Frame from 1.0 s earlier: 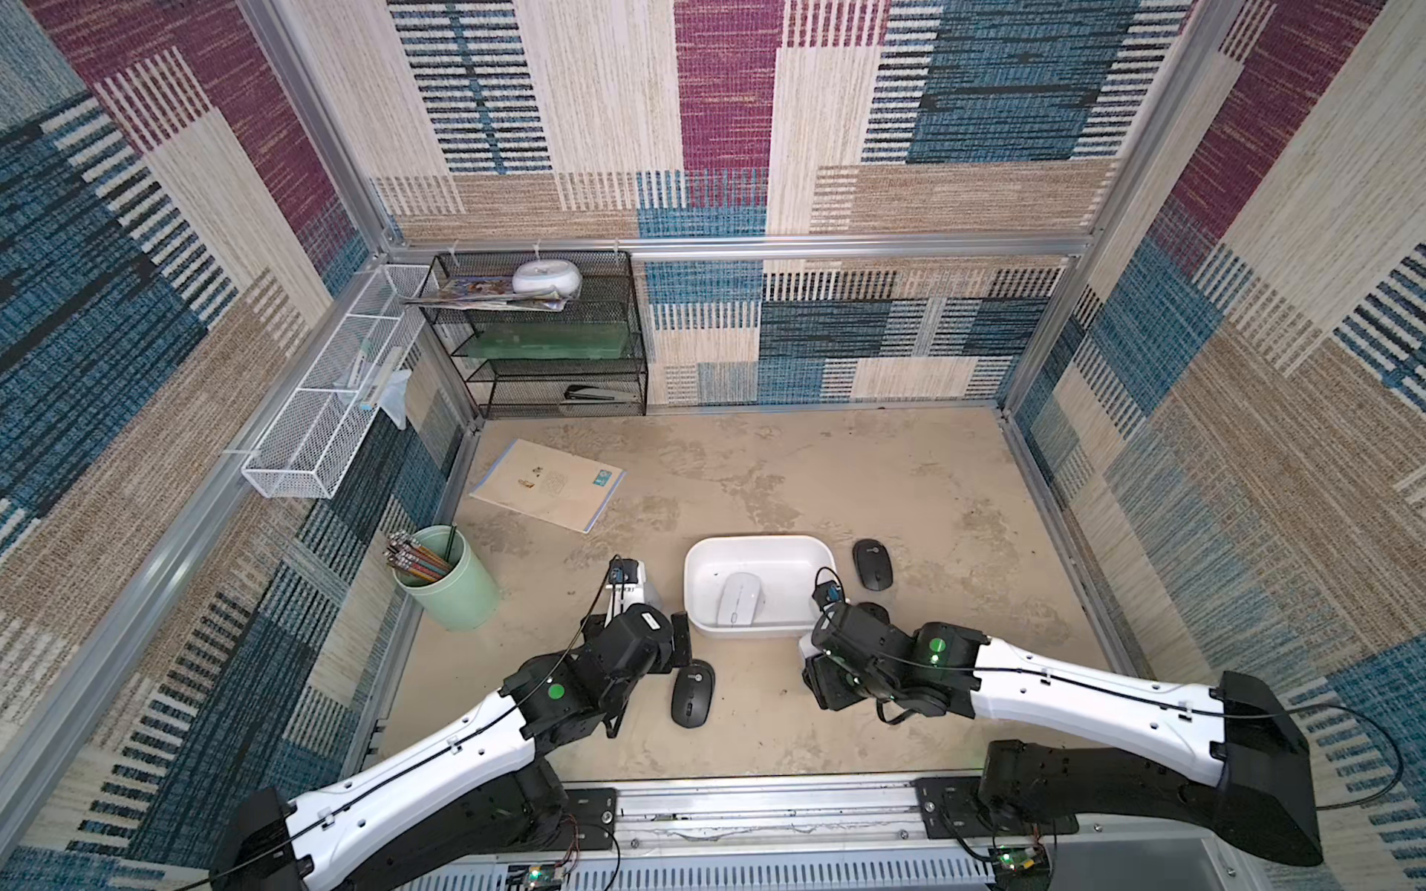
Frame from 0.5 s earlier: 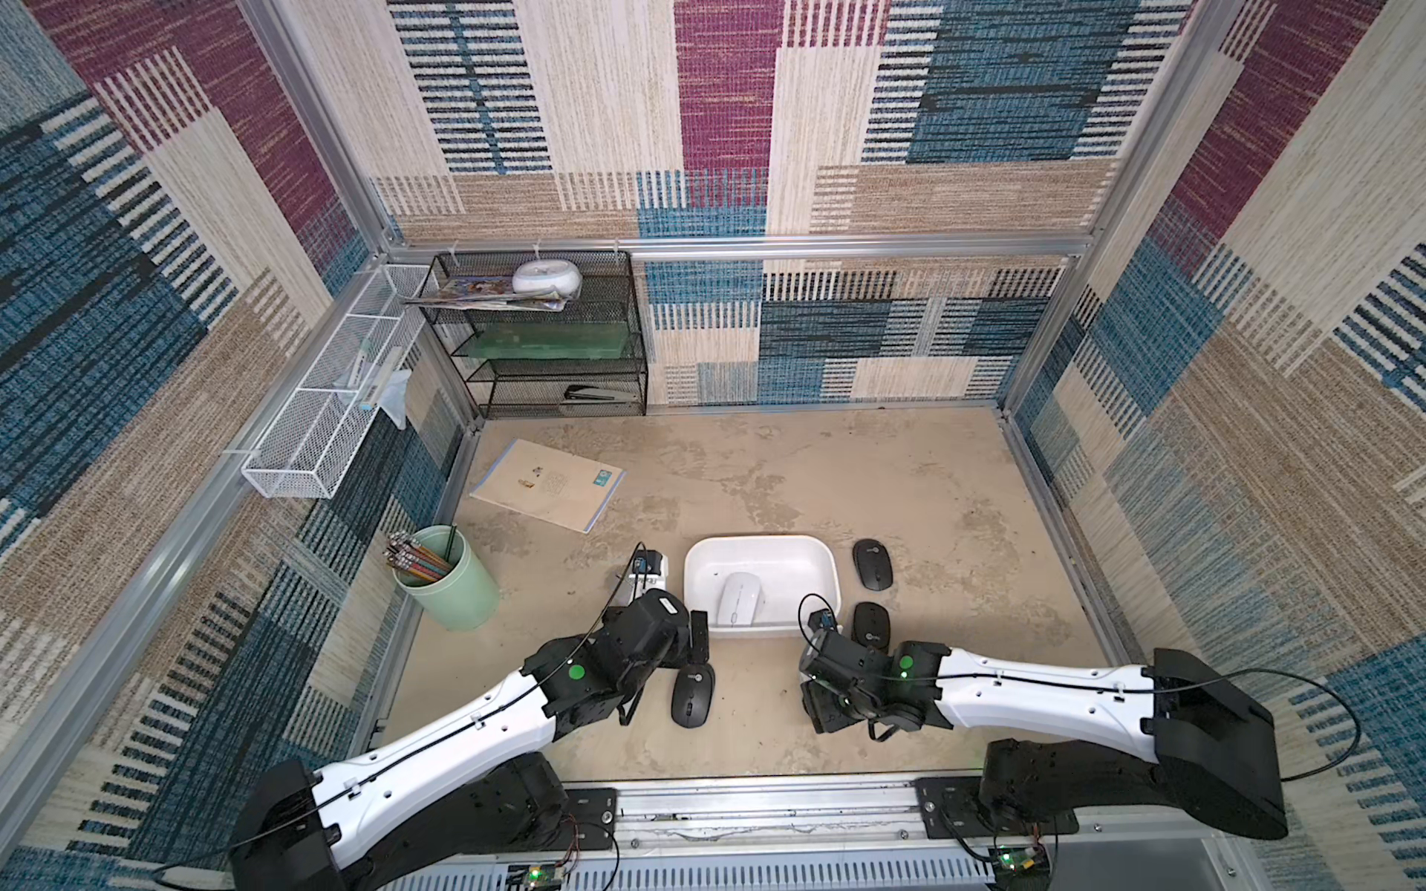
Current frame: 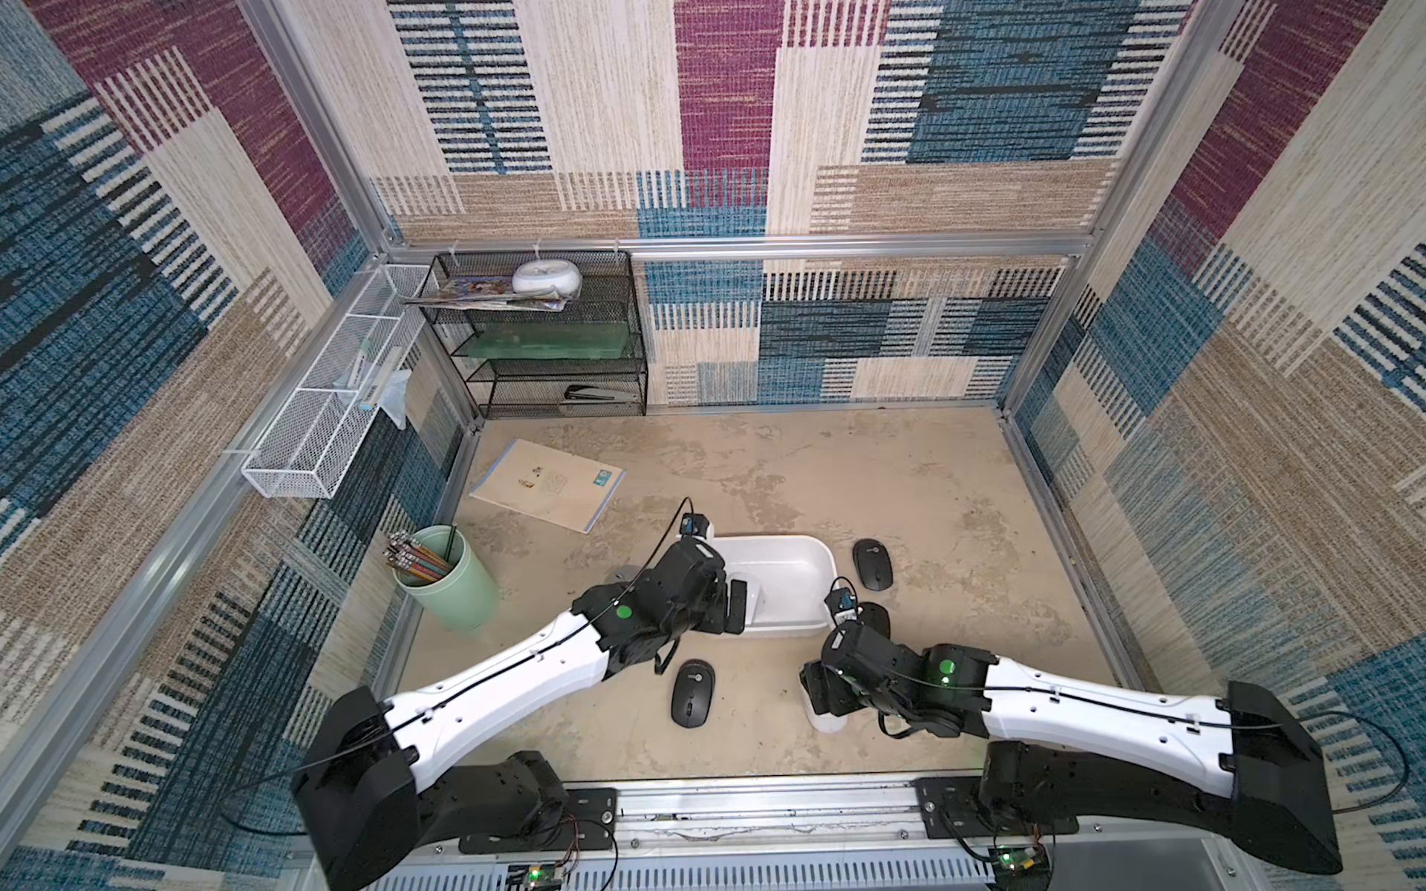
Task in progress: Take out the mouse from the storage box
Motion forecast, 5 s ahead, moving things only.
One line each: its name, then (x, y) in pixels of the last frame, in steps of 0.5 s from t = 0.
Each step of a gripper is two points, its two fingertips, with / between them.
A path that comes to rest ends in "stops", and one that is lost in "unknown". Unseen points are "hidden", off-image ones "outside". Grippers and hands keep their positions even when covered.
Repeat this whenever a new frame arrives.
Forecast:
white computer mouse: (738, 599) hidden hidden hidden hidden (746, 673) hidden (755, 711) stops
robot's left gripper: (685, 587)/(745, 595) (723, 589)/(778, 603) (723, 602)/(770, 615) (730, 600)/(764, 610) (730, 601)/(767, 614) (723, 659)/(758, 681) (735, 699)/(768, 724) (737, 696)/(776, 727) (732, 651)/(787, 686) (656, 566)/(719, 583) (580, 542)/(642, 538)
robot's right gripper: (803, 678)/(849, 663) (807, 619)/(859, 608) (816, 597)/(870, 589) (816, 599)/(869, 591) (835, 590)/(889, 587) (847, 585)/(903, 586) (849, 584)/(904, 587) (850, 587)/(904, 589) (850, 584)/(908, 587) (847, 581)/(910, 583) (870, 572)/(935, 570)

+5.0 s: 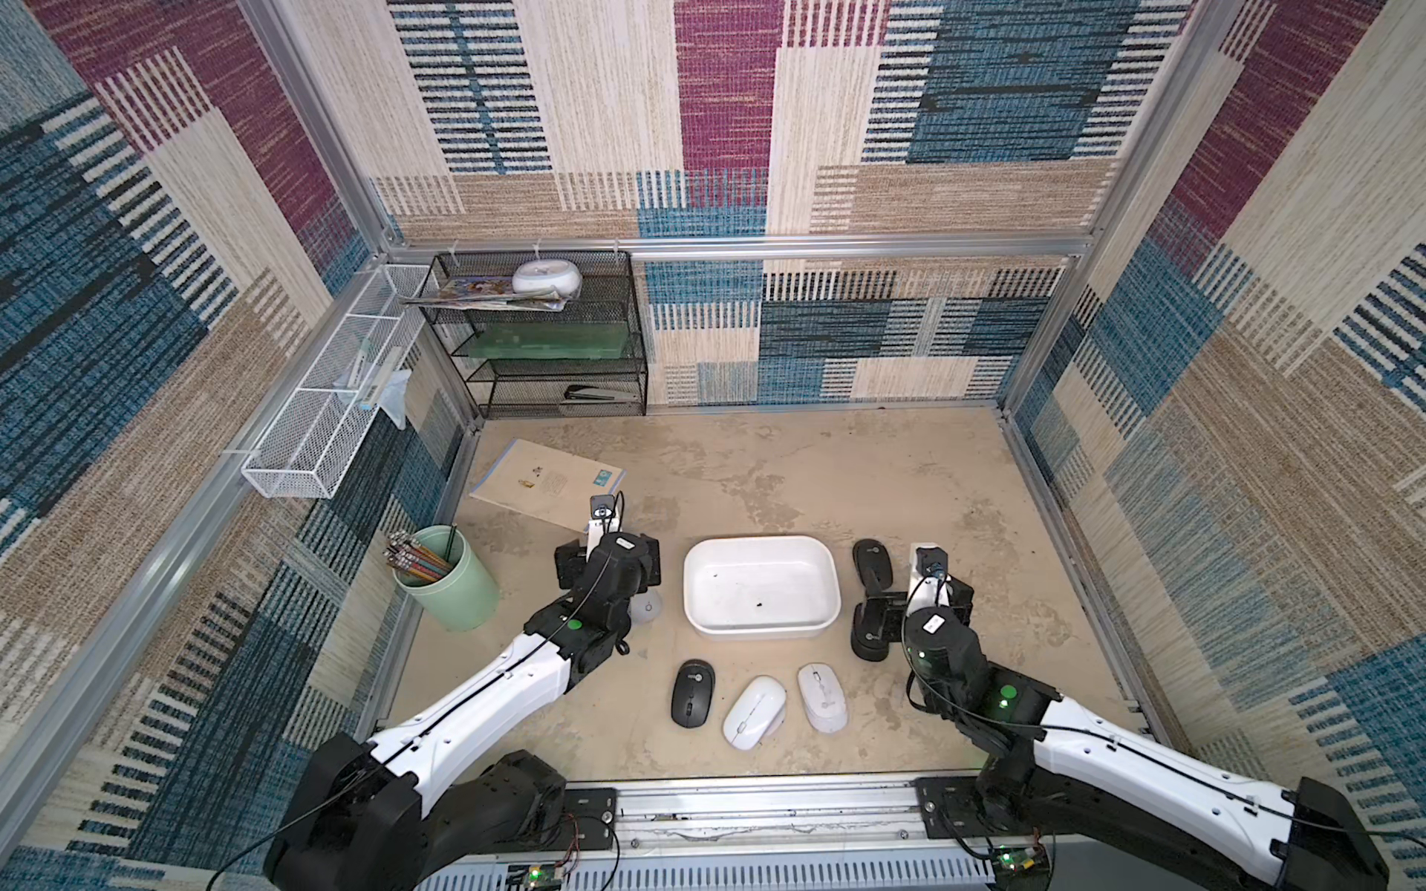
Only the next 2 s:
robot's left gripper: (580, 542)/(642, 538) (534, 537)/(595, 532) (524, 554)/(580, 546) (532, 544)/(587, 537) (533, 543)/(589, 536)
robot's right gripper: (870, 572)/(935, 570) (910, 520)/(976, 528) (930, 518)/(995, 529) stops

